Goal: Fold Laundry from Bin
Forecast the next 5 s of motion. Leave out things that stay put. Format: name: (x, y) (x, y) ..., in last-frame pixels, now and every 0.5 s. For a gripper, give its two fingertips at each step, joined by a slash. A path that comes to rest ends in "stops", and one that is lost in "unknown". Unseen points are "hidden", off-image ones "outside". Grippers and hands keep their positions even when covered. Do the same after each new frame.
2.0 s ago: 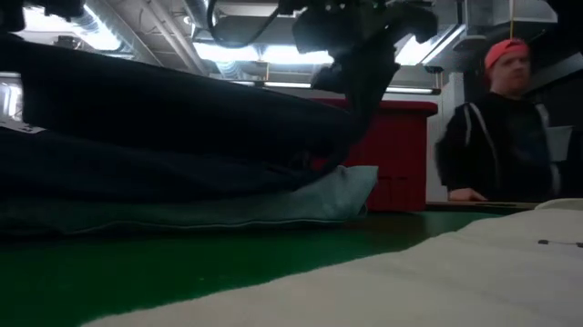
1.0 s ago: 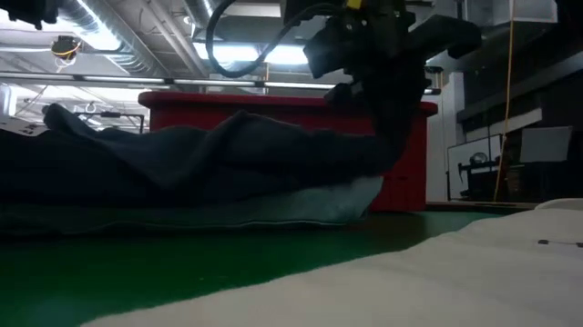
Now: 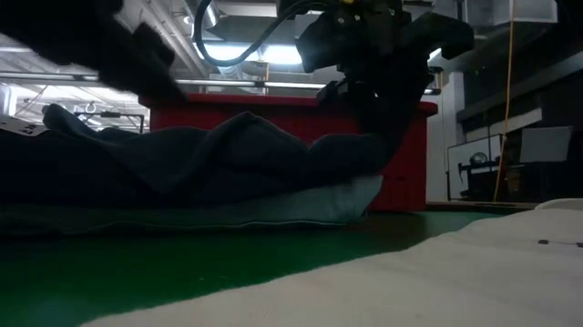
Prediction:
dark blue jeans: (173, 162) (173, 162) (172, 159) (170, 153) (165, 145) (154, 134) (159, 145) (169, 161) stops
left gripper: (187, 101)/(169, 103) (175, 163)/(154, 170) (149, 150)/(136, 153) (112, 106)/(101, 108) (82, 71)/(73, 73) outside outside outside outside outside (82, 84)/(75, 83)
right gripper: (384, 166)/(376, 155) (384, 166)/(376, 155) (384, 166)/(376, 155) (384, 166)/(376, 155) (385, 166)/(376, 155) (386, 163)/(376, 154) (388, 160)/(375, 153) (397, 154)/(373, 148) (411, 144)/(381, 137) (391, 110)/(369, 111) (330, 110)/(319, 105)

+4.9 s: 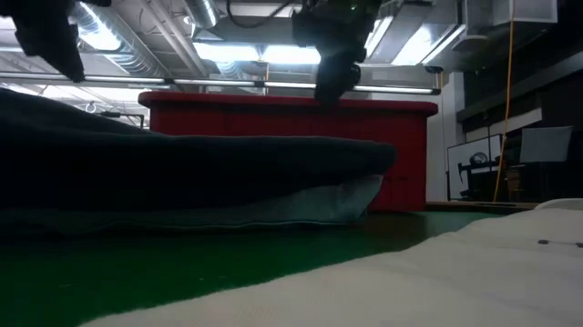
left gripper: (82, 82)/(75, 81) (82, 93)/(75, 93) (83, 104)/(75, 104) (86, 100)/(78, 101) (90, 96)/(81, 97) (98, 93)/(88, 94) (125, 92)/(111, 95) (152, 92)/(133, 97) (172, 97)/(150, 103) (165, 122)/(145, 128) (157, 131)/(141, 134)
right gripper: (331, 108)/(321, 104) (327, 119)/(310, 109) (322, 130)/(300, 114) (300, 135)/(277, 124) (278, 141)/(253, 134) (263, 146)/(239, 142) (281, 148)/(261, 142) (300, 151)/(283, 142) (313, 153)/(301, 143) (309, 154)/(301, 147) (308, 154)/(302, 148)

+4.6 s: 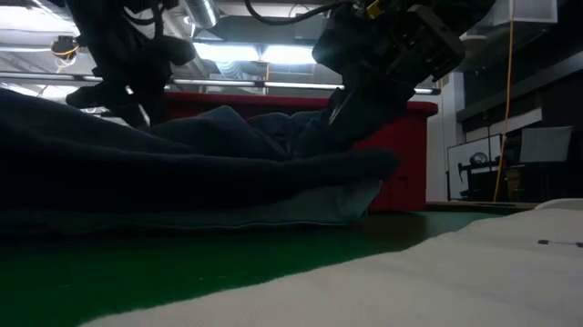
left gripper: (164, 127)/(144, 133) (156, 132)/(140, 135) (147, 136)/(136, 137) (143, 142)/(134, 142) (129, 128)/(120, 129) (86, 103)/(76, 105) (32, 93)/(21, 95) (25, 92)/(14, 96) (117, 47)/(109, 67) (137, 57)/(129, 78) (139, 80)/(130, 97)
right gripper: (308, 154)/(302, 148) (308, 154)/(302, 148) (308, 154)/(302, 148) (308, 154)/(302, 148) (314, 155)/(308, 149) (334, 160)/(327, 154) (353, 165)/(345, 160) stops

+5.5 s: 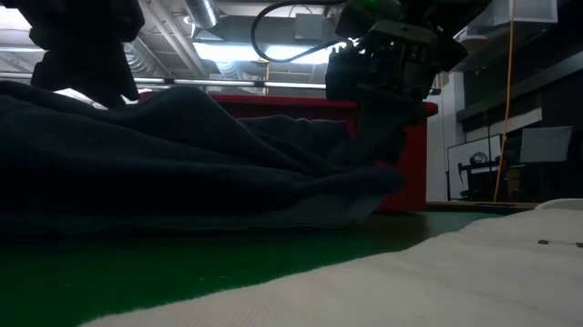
dark blue jeans: (175, 153) (175, 153) (173, 151) (164, 134) (164, 142) (171, 148) (179, 155) stops
left gripper: (138, 99)/(127, 114) (123, 102)/(115, 113) (148, 94)/(139, 97) (82, 22)/(73, 25) (9, 27)/(2, 31) (65, 38)/(57, 41) (121, 48)/(112, 51) (142, 67)/(133, 79) (153, 93)/(144, 112) (160, 132)/(145, 138) (165, 141)/(153, 144)
right gripper: (353, 165)/(345, 160) (353, 165)/(345, 160) (361, 156)/(353, 151) (394, 160)/(385, 154) (393, 162)/(384, 156) (393, 162)/(384, 157) (393, 163)/(384, 157) (393, 157)/(385, 151) (393, 151)/(385, 145) (392, 153)/(383, 148) (392, 164)/(383, 159)

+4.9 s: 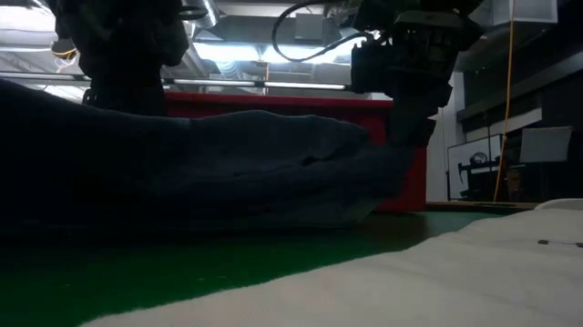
dark blue jeans: (181, 157) (171, 150) (169, 149) (169, 149) (169, 149) (169, 149) (172, 153) (180, 161) (186, 165) stops
left gripper: (164, 143)/(151, 145) (169, 136)/(158, 139) (163, 133)/(151, 136) (109, 120)/(95, 122) (62, 114)/(49, 116) (37, 114)/(24, 115) (24, 116)/(12, 118) (15, 125)/(5, 126) (12, 132)/(2, 132) (13, 132)/(3, 132) (19, 129)/(8, 129)
right gripper: (392, 163)/(383, 158) (392, 167)/(383, 161) (392, 167)/(383, 162) (392, 167)/(383, 162) (392, 167)/(383, 162) (392, 167)/(383, 162) (392, 167)/(383, 162) (392, 167)/(383, 162) (394, 168)/(384, 162) (401, 167)/(387, 157) (399, 155)/(386, 137)

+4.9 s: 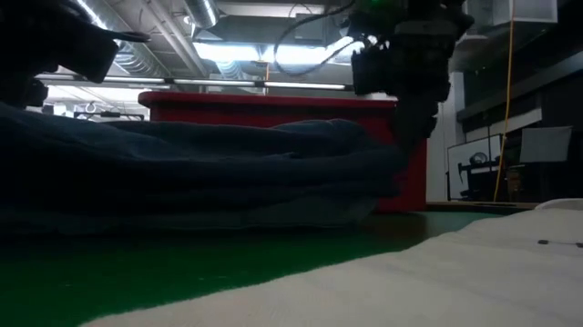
left gripper: (15, 131)/(4, 131) (35, 124)/(25, 123) (55, 116)/(46, 114) (81, 107)/(73, 115) (104, 100)/(97, 118) (118, 99)/(109, 120) (106, 138)/(93, 145) (101, 141)/(90, 146) (98, 144)/(88, 147) (97, 146)/(87, 148) (90, 147)/(80, 149)
right gripper: (407, 159)/(394, 140) (366, 141)/(354, 127) (324, 124)/(314, 114) (338, 148)/(326, 143) (335, 154)/(324, 150) (328, 153)/(319, 148) (328, 151)/(319, 146) (309, 137)/(300, 132) (316, 141)/(306, 137) (335, 162)/(323, 158) (335, 163)/(323, 159)

